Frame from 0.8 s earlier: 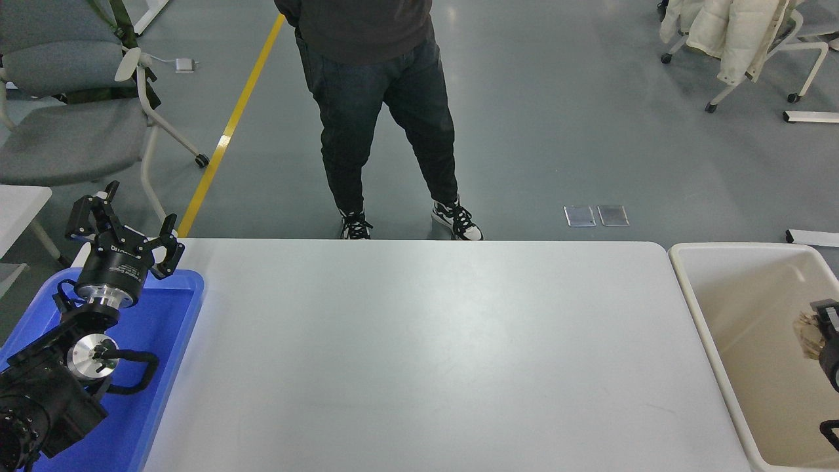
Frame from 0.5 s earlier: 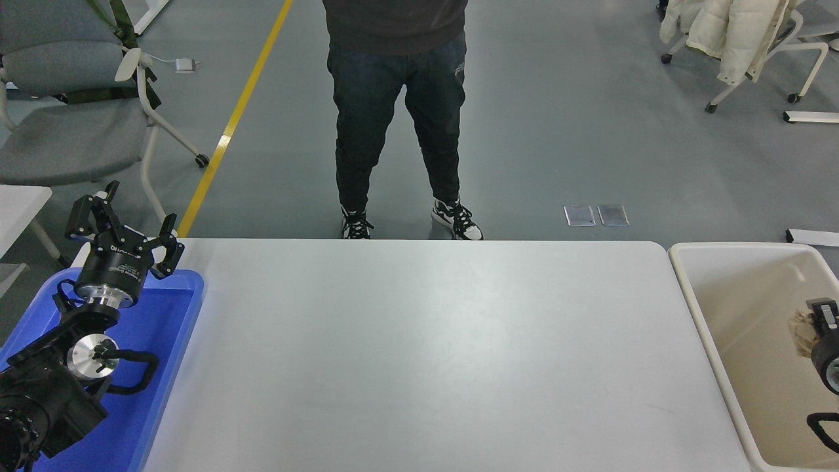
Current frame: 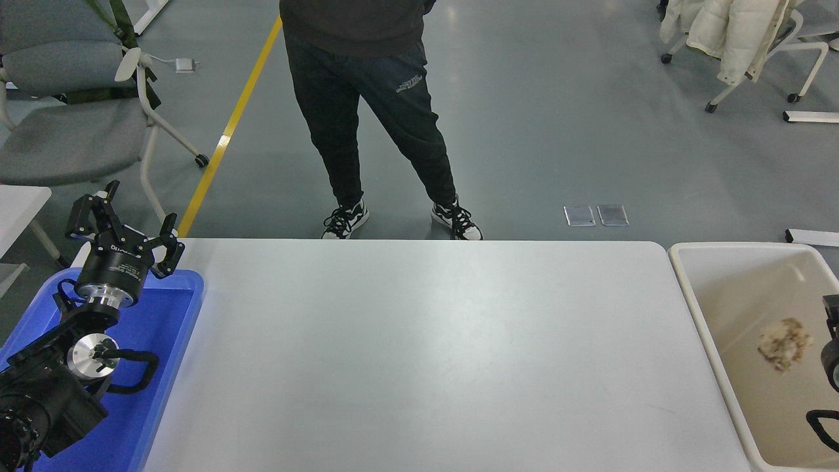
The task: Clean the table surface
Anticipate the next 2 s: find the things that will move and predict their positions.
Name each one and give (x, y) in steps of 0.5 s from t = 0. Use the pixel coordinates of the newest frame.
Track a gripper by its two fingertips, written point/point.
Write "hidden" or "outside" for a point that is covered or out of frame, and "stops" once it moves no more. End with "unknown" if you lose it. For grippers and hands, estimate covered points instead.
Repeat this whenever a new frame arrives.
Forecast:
robot's right gripper: (832, 293)/outside outside outside (831, 247)/(781, 283) (768, 215)/(712, 248)

